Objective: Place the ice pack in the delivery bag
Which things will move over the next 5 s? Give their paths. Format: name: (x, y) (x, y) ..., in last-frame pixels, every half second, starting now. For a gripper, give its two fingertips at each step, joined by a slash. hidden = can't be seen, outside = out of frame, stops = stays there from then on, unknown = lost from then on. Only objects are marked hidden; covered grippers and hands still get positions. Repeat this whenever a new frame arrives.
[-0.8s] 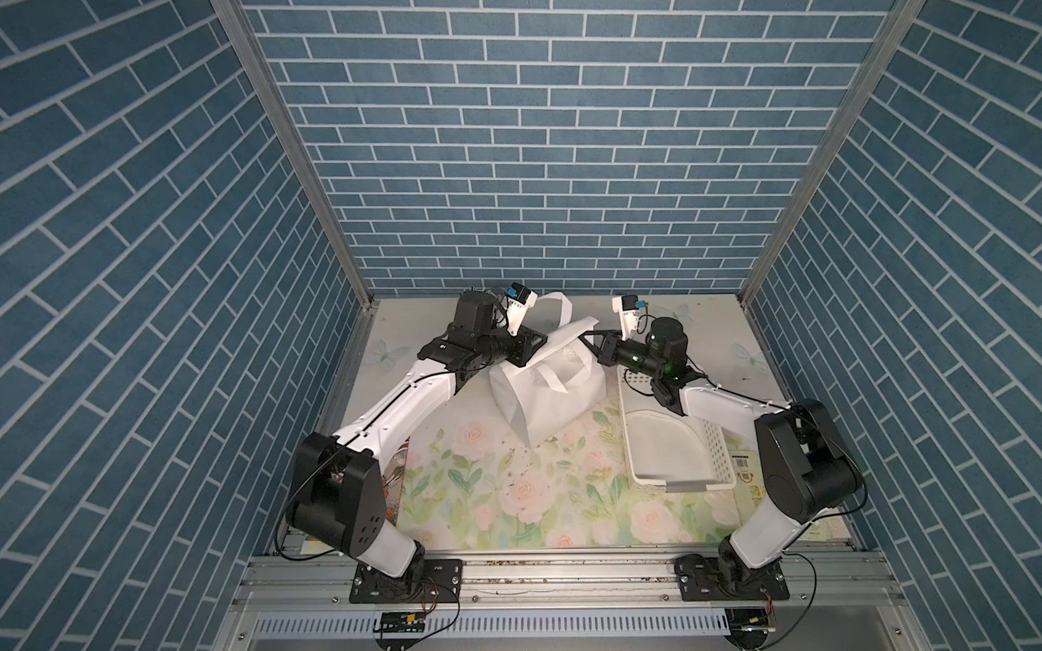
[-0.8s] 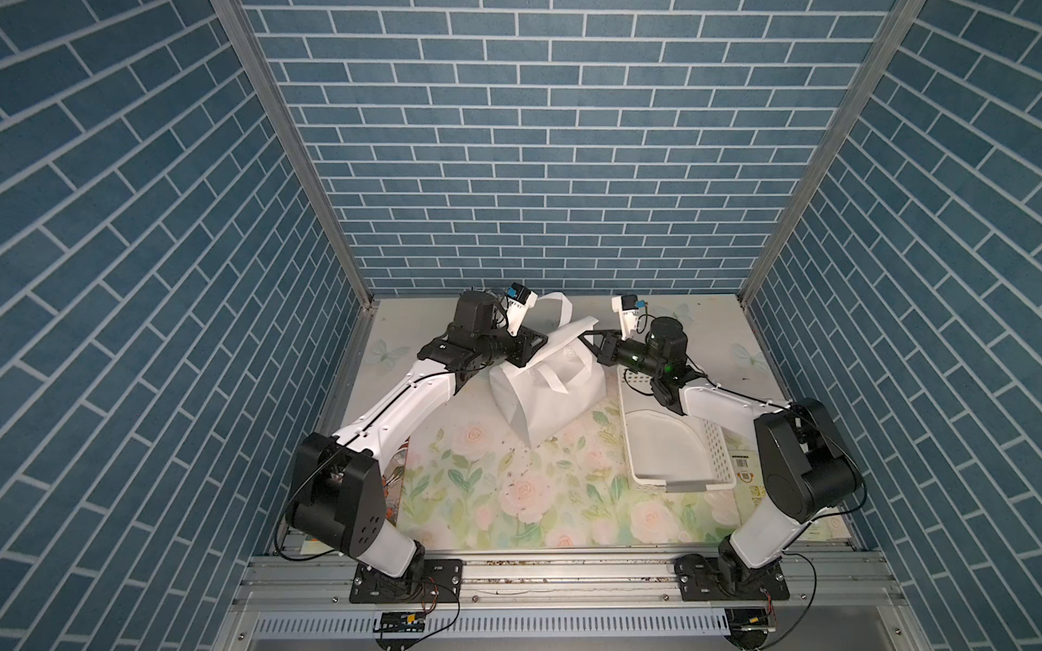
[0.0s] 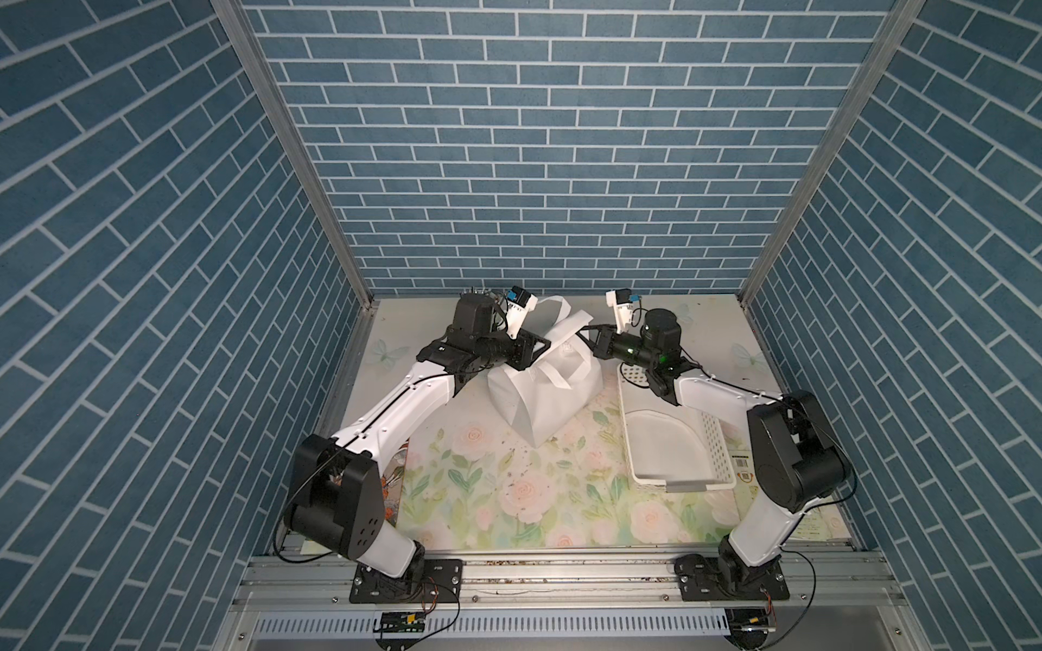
robot's left gripper: (539, 339)/(550, 345) (540, 343)/(543, 344) (541, 344)/(543, 345) (540, 338)/(554, 342) (559, 324)/(573, 328) (565, 328)/(571, 330) (568, 331)/(570, 331) (568, 326)/(579, 331) (578, 322)/(589, 326) (582, 322)/(584, 322) (550, 312)/(552, 312)
robot's right gripper: (574, 330)/(575, 330) (574, 329)/(574, 329) (576, 328)/(579, 328) (584, 331)/(586, 330) (584, 334)/(585, 333) (584, 335)/(585, 335) (589, 338)/(591, 337) (590, 339)/(591, 338) (588, 339)/(589, 339) (590, 338)/(595, 336) (637, 337)/(657, 335)

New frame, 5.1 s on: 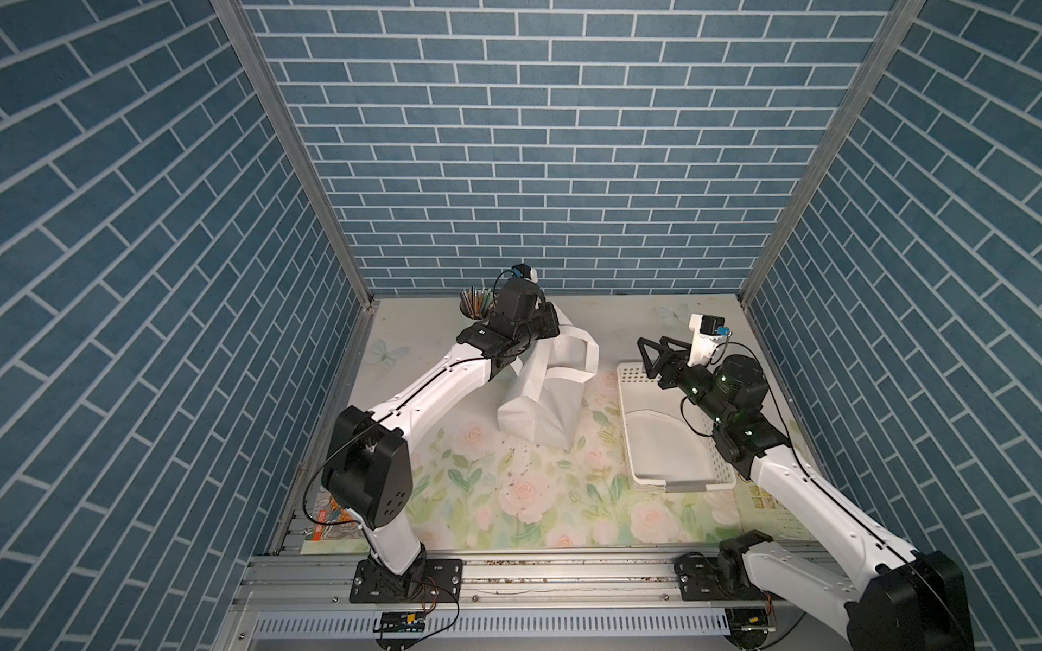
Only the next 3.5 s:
robot's left gripper: (547, 312)/(554, 311) (545, 299)/(575, 292) (520, 290)/(557, 291) (399, 367)/(445, 347) (371, 404)/(412, 381) (371, 407)/(412, 389) (388, 391)/(429, 380) (388, 389)/(430, 378)
robot's right gripper: (639, 341)/(660, 340) (644, 352)/(667, 351) (665, 351)/(700, 355) (698, 377)/(745, 387) (708, 386)/(754, 396) (704, 390)/(748, 398) (688, 378)/(730, 380) (684, 379)/(725, 379)

